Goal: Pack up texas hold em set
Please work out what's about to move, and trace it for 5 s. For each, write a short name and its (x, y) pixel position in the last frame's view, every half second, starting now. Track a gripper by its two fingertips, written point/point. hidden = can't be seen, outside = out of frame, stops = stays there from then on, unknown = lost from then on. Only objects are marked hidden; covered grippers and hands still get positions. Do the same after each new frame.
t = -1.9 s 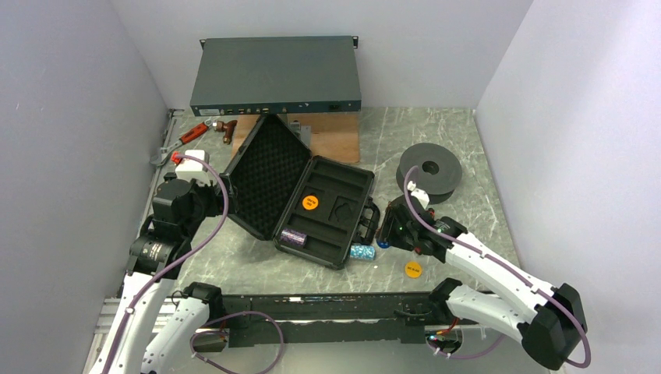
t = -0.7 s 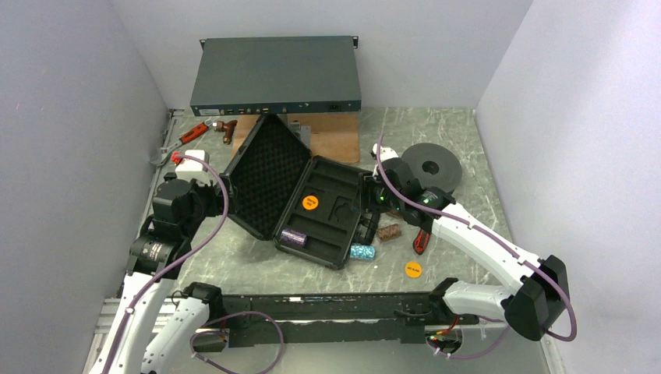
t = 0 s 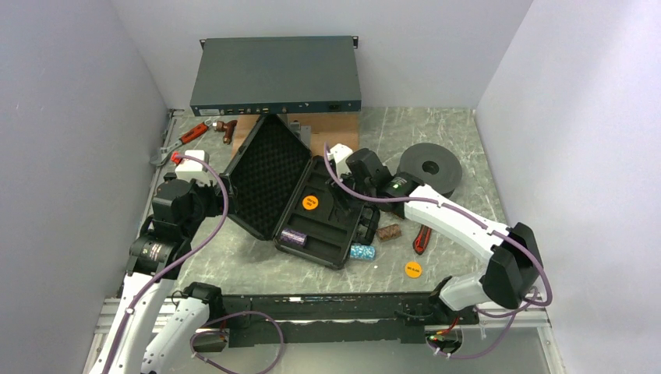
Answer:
robot's right gripper: (337, 204)/(347, 195) (336, 211)/(345, 201) (335, 215)/(343, 204) (338, 218)/(345, 207) (338, 218)/(345, 207) (340, 216)/(347, 205) (338, 217)/(346, 206) (338, 219)/(349, 203) (336, 220)/(349, 201) (339, 206)/(349, 195) (350, 203)/(351, 202)

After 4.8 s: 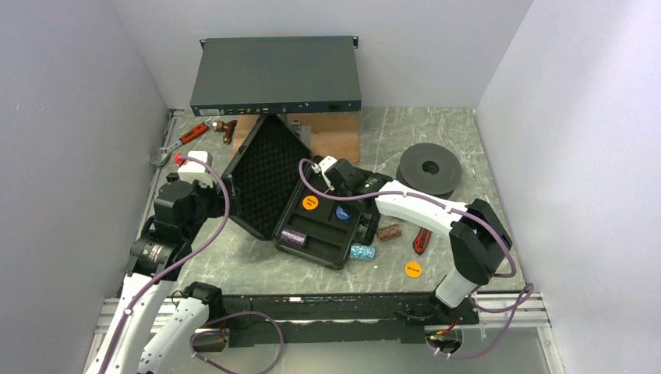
robot's right gripper: (347, 205)/(351, 202) (353, 205)/(353, 205) (352, 206)/(352, 206) (350, 208)/(350, 208) (349, 208)/(350, 207) (347, 202)/(349, 201) (347, 201)/(352, 198) (342, 232)/(357, 218) (347, 265)/(358, 244) (350, 267)/(356, 238) (357, 271)/(359, 242)

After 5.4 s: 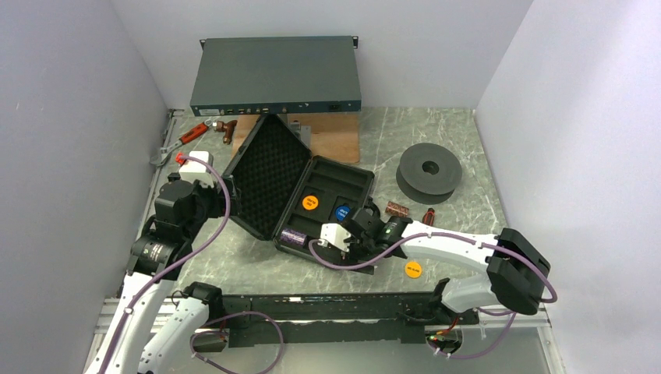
teal poker chip stack: hidden hidden hidden hidden hidden hidden hidden hidden (336, 233) (331, 226) (328, 212)
robot's right gripper: (359, 266)/(363, 239) (359, 260)/(362, 239) (356, 267)/(360, 248) (357, 271)/(360, 250) (358, 268)/(361, 248) (360, 265)/(361, 252) (360, 264)/(362, 252) (350, 260)/(352, 248) (339, 245)/(342, 232) (326, 230)/(330, 216) (326, 226)/(332, 213)

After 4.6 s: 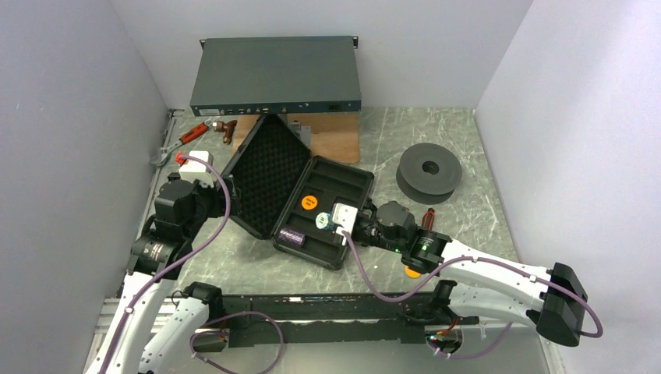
teal poker chip stack: (328, 223) (328, 208) (327, 209) (326, 221) (316, 236) (315, 240) stops
robot's right gripper: (325, 229)/(328, 215) (328, 223)/(333, 210) (329, 220)/(335, 210) (328, 231)/(334, 222) (316, 243)/(321, 234) (313, 245)/(319, 235) stops

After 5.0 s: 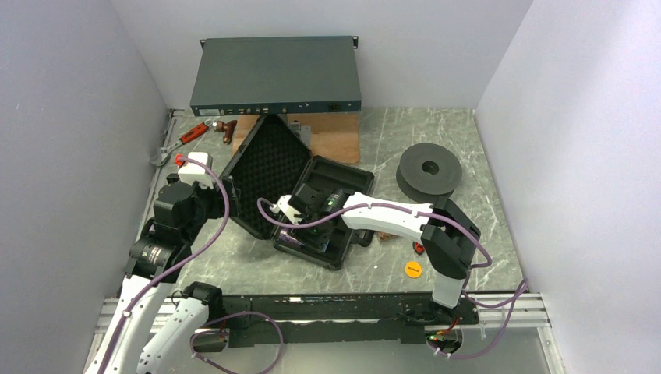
robot's right gripper: (312, 250)/(317, 239) (310, 254)/(318, 238) (308, 250)/(317, 233) (326, 249)/(326, 248) (323, 255)/(323, 255) (321, 243)/(327, 235) (341, 222)/(367, 212) (376, 210)/(399, 225) (387, 231)/(401, 252) (392, 229)/(403, 249) (389, 225)/(396, 237)

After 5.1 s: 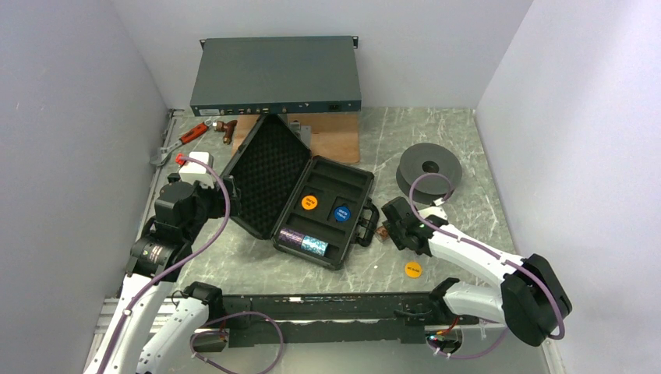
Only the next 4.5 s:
brown poker chip stack: (389, 232) (388, 232) (385, 236) (384, 238) (384, 239) (383, 241) (384, 237) (386, 233) hidden (354, 204)
robot's right gripper: (389, 225)/(395, 235) (383, 226)/(391, 234) (378, 234)/(389, 236) (373, 239)/(394, 239) (371, 237)/(393, 236) (373, 240)/(393, 239) (376, 242)/(390, 241) (383, 241)/(394, 240) (379, 228)/(389, 226) (355, 215)/(364, 209)

